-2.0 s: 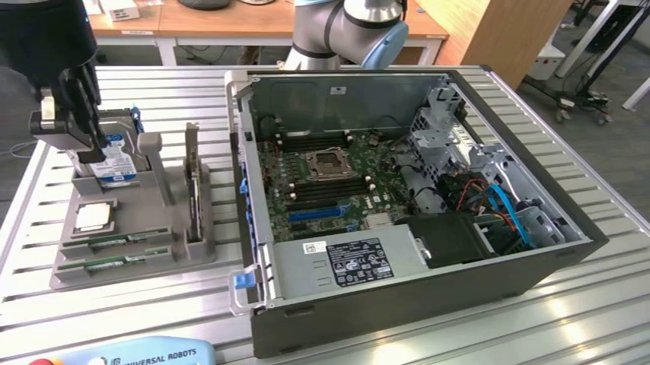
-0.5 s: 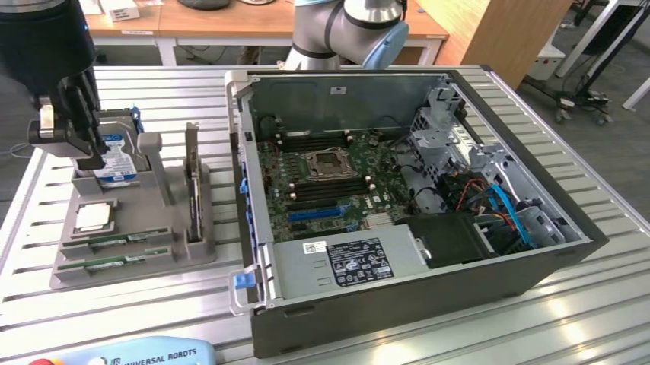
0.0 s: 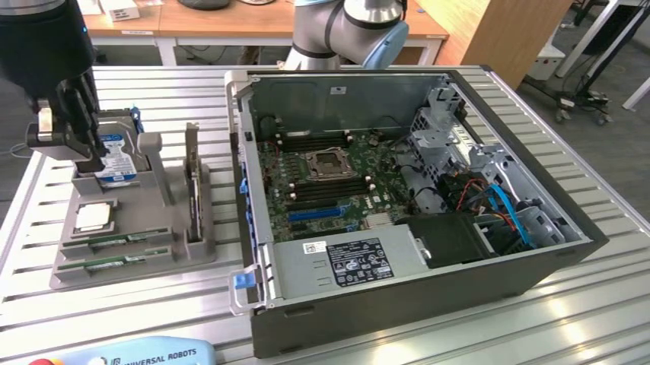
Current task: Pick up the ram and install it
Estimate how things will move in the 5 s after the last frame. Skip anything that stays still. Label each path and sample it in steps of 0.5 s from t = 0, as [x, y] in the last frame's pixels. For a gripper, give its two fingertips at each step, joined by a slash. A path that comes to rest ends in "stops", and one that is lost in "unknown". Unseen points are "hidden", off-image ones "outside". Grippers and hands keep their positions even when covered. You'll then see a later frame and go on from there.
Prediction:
gripper: [96, 156]/[93, 168] [96, 156]/[93, 169] [97, 158]/[94, 171] [99, 163]/[96, 175] [101, 167]/[99, 180] [104, 172]/[101, 184] [106, 176]/[103, 188] [107, 179]/[105, 192] [109, 182]/[107, 195] stops

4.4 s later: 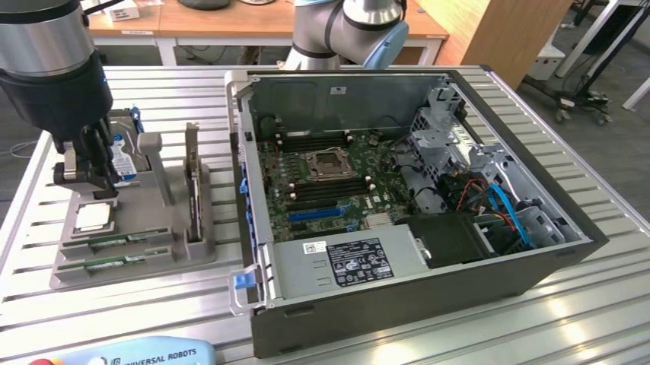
gripper: [109, 182]/[107, 195] [109, 184]/[107, 197] [108, 188]/[106, 201] [107, 193]/[105, 206] [106, 197]/[104, 210] [106, 197]/[104, 210] [107, 199]/[105, 213] [109, 202]/[107, 216] [110, 205]/[108, 219] [112, 208]/[110, 221] [113, 210]/[111, 224]

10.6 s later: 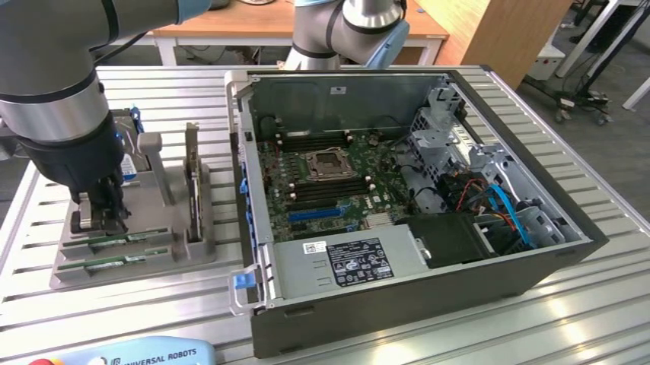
gripper: [118, 218]/[117, 231] [118, 220]/[116, 233] [118, 220]/[116, 233] [119, 221]/[117, 234] [119, 222]/[118, 235] [120, 223]/[118, 236] [120, 224]/[119, 237] [120, 225]/[119, 238] [120, 228]/[118, 241] stops

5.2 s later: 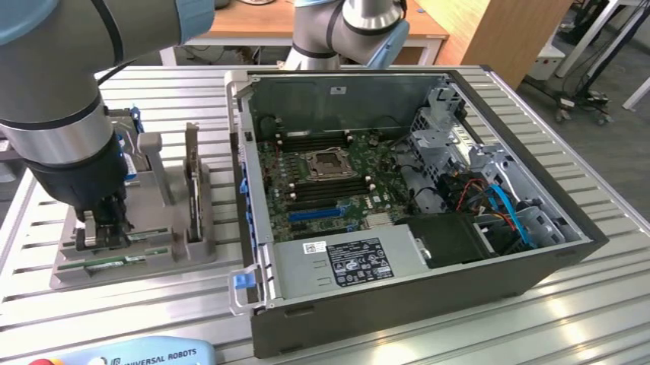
gripper: [121, 232]/[119, 245] [122, 234]/[120, 247] [123, 236]/[121, 249] [123, 237]/[122, 250] [123, 239]/[122, 252] [124, 241]/[123, 254] [125, 243]/[124, 256] [126, 245]/[124, 258] stops

